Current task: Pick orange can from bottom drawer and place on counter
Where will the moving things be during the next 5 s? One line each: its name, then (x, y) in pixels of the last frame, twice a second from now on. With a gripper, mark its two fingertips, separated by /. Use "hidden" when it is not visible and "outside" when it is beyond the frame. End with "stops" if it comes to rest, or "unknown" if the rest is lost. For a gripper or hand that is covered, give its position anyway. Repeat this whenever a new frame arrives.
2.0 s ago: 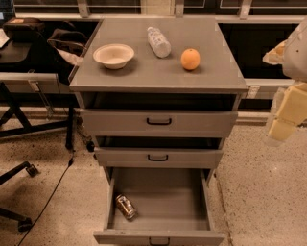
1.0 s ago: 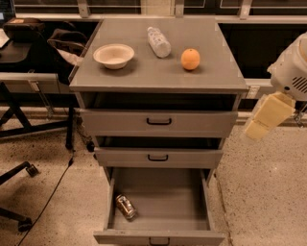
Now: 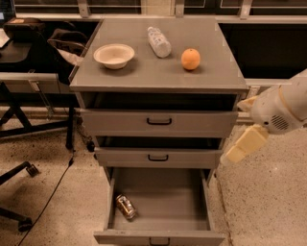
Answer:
robot gripper with yellow fingers: (224, 162)/(238, 105) (212, 166)/(231, 112) (199, 171)/(224, 120) (188, 174)/(217, 127) (178, 177)/(209, 135) (169, 179)/(201, 143) (165, 185)/(195, 153) (163, 190)/(194, 160) (163, 192)/(193, 161) (157, 193)/(188, 165) (149, 194)/(177, 168)

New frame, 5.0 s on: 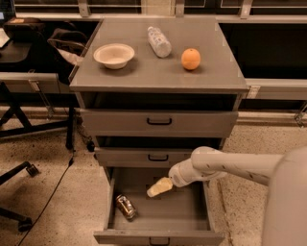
robot gripper with yellow fingers: (149, 194)/(177, 168) (144, 197)/(171, 172) (141, 200)/(167, 175) (142, 201)/(167, 177) (138, 203)/(162, 185) (135, 204)/(157, 192) (135, 205)/(157, 194) (131, 208)/(152, 197) (124, 212)/(145, 200) (118, 215)/(139, 201) (116, 215)/(137, 203)

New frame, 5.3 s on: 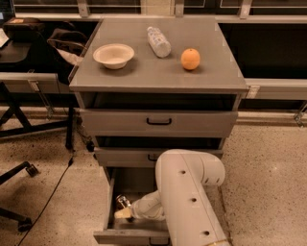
orange can: (126, 207) (126, 207) (126, 207) (126, 207) (126, 207) (126, 207) (126, 206) (125, 206) (124, 207) (123, 202) (125, 199)
robot gripper with yellow fingers: (115, 216)/(135, 204) (115, 217)/(135, 204) (115, 218)/(135, 205) (114, 219)/(134, 205) (113, 220)/(134, 206) (114, 220)/(133, 206) (119, 217)/(132, 206) (122, 215)/(131, 206) (120, 216)/(130, 207) (120, 211)/(130, 202) (122, 208)/(133, 199)

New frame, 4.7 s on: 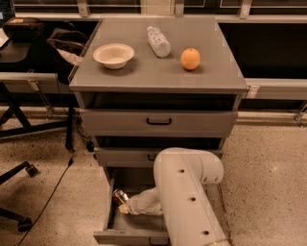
orange can: (123, 200) (126, 198) (130, 196) (132, 195) (132, 195) (135, 188) (135, 182) (135, 180) (138, 177) (143, 160) (147, 144)
robot gripper with yellow fingers: (119, 209)/(130, 200) (123, 208)/(134, 198) (127, 206)/(139, 197) (129, 205)/(142, 195) (130, 205)/(143, 192) (134, 198)/(147, 183) (134, 193)/(146, 176) (134, 191)/(146, 174) (137, 188)/(149, 171) (143, 173)/(156, 155) (146, 158)/(160, 139)

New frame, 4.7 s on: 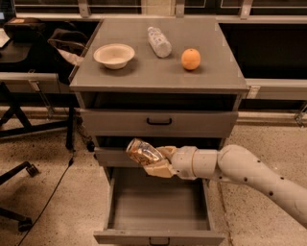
orange can: (145, 154) (148, 138) (150, 123) (150, 111) (149, 99) (149, 85) (148, 69) (147, 56) (145, 50) (143, 45) (142, 45)
robot gripper with yellow fingers: (145, 168)/(158, 149) (147, 154)/(161, 134) (149, 139)/(164, 118) (148, 128)/(164, 106) (148, 117)/(164, 94) (147, 104)/(164, 81) (146, 89)/(165, 66) (145, 77)/(164, 55) (143, 70)/(162, 49) (142, 64)/(160, 45) (140, 62)/(158, 44)

